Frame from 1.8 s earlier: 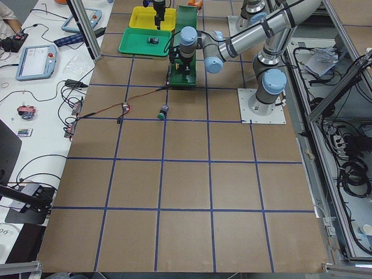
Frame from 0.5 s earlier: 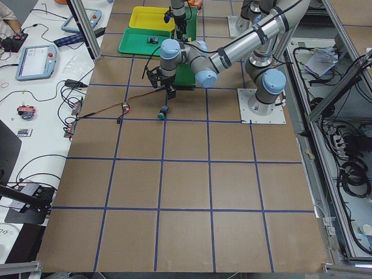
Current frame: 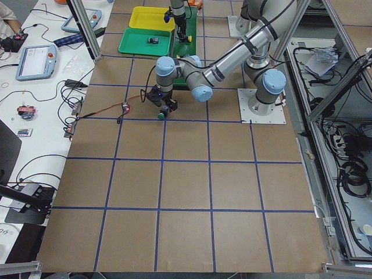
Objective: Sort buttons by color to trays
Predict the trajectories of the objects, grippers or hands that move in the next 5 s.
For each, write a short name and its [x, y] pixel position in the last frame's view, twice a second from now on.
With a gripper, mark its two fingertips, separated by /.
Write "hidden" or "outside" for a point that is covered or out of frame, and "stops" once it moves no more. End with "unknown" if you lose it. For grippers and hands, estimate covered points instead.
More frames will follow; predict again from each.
green push button: [163, 112] [163, 112] [163, 112] [163, 112] [165, 104] [170, 91] [179, 74] [182, 72] stops
yellow push button: [186, 39] [176, 28] [169, 20] [162, 14] [160, 14] stops
yellow push button: [183, 58] [183, 56] [183, 54] [183, 52] [183, 49] [184, 47] hidden hidden hidden hidden [184, 37]
robot's left gripper: [171, 111]/[159, 102] [172, 116]/[159, 109] [172, 116]/[159, 110] [169, 116]/[162, 112] [169, 110]/[163, 106] [170, 96]/[168, 91] [177, 80]/[177, 75] [182, 79]/[183, 74] [183, 78]/[183, 73] [180, 78]/[181, 71] [172, 67]/[174, 56]
robot's right gripper: [183, 42]/[184, 37] [175, 32]/[177, 29] [164, 13]/[166, 10] [158, 13]/[160, 9] [157, 15]/[159, 11] [158, 11]/[160, 3] [166, 3]/outside [174, 4]/outside [178, 9]/[181, 2] [181, 19]/[184, 11] [180, 31]/[183, 23]

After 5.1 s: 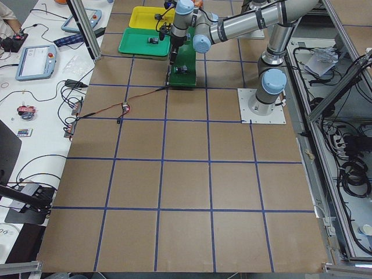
green push button: [181, 70] [181, 67] [181, 65] [181, 63] [181, 60] [181, 58] [181, 56] [181, 54] [181, 52] [182, 49] [182, 47]
yellow push button: [184, 37] [184, 35] [184, 34] hidden hidden hidden hidden hidden [154, 21] stops
robot's left gripper: [172, 65]/[174, 54] [175, 62]/[175, 50] [180, 56]/[178, 44] [175, 50]/[173, 38] [178, 44]/[178, 33] [173, 52]/[171, 39] [171, 47]/[170, 35] [168, 44]/[168, 33] stops
robot's right gripper: [180, 31]/[183, 24] [181, 37]/[185, 29] [183, 39]/[185, 33] [180, 33]/[181, 30] [168, 17]/[169, 14] [159, 17]/[160, 14] [155, 20]/[156, 17] [154, 18]/[157, 11] [165, 7]/outside [178, 8]/[180, 0] [183, 11]/[185, 2]

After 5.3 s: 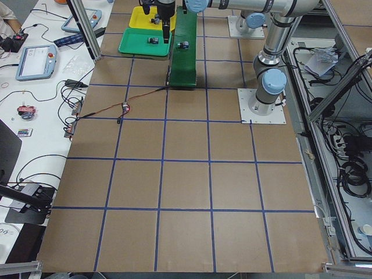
green push button: [183, 45] [183, 43] [183, 42] [179, 38] [173, 32] [166, 27] [156, 28] [149, 31] [148, 37] stops
robot's right gripper: [184, 14]/[186, 5] [184, 21]/[186, 14] [181, 34]/[183, 27] [181, 43]/[183, 35] [181, 40]/[182, 37] [166, 30]/[168, 26] [152, 28]/[154, 25] [147, 33]/[149, 29] [150, 28]/[153, 21] [165, 11]/[168, 4] [180, 3]/outside

